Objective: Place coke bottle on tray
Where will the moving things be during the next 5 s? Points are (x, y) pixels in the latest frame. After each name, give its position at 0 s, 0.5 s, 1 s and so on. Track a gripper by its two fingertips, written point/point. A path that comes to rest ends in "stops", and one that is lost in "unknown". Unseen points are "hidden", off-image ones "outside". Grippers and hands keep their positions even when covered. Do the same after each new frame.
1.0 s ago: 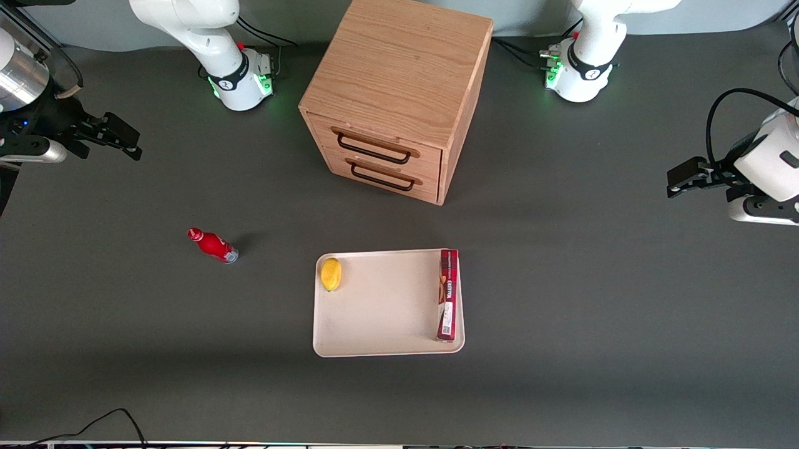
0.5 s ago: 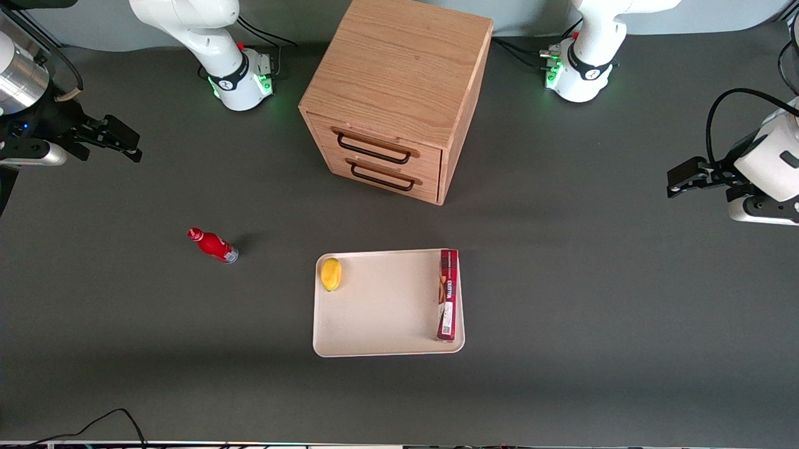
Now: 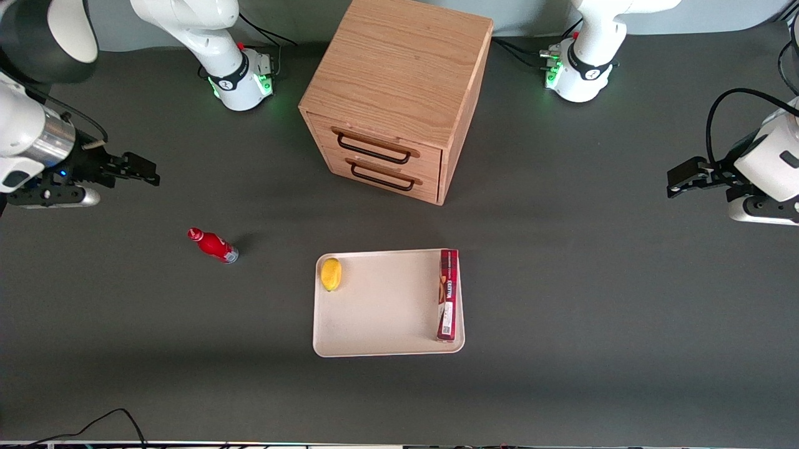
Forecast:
gripper: (116, 183)/(157, 181) (158, 216)/(194, 214) (181, 242)/(214, 240) (195, 245)/(211, 244) (203, 244)/(203, 244) (182, 240)/(205, 238) (118, 190)/(161, 185) (102, 174)/(147, 169) (157, 227)/(194, 222) (173, 236)/(207, 231) (187, 237)/(211, 233)

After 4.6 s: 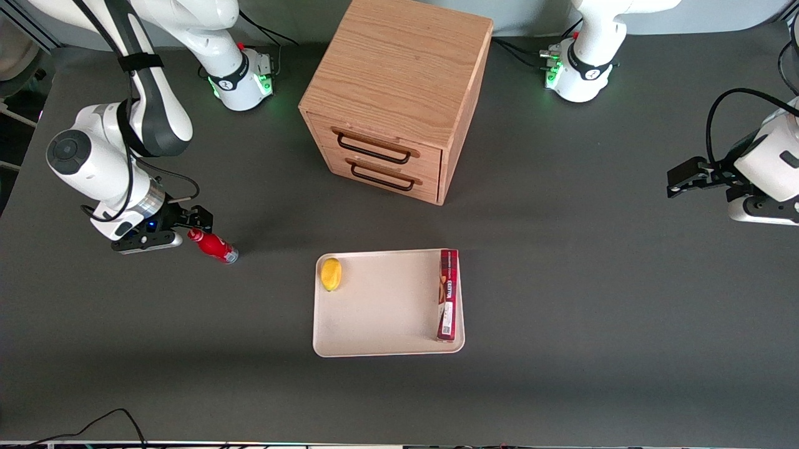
red coke bottle: (215, 246) (215, 246) (213, 245) (183, 225) (140, 186) (218, 231) (306, 292) (331, 322) (337, 326) stops
gripper: (176, 236)/(209, 231) (191, 236)/(209, 234) (194, 236)/(206, 234) (159, 215)/(173, 213) (100, 167)/(117, 166) (191, 220)/(207, 221) (293, 280)/(308, 282) (315, 314)/(328, 316) (324, 315)/(337, 318) (307, 313)/(344, 320) (268, 281)/(309, 288)

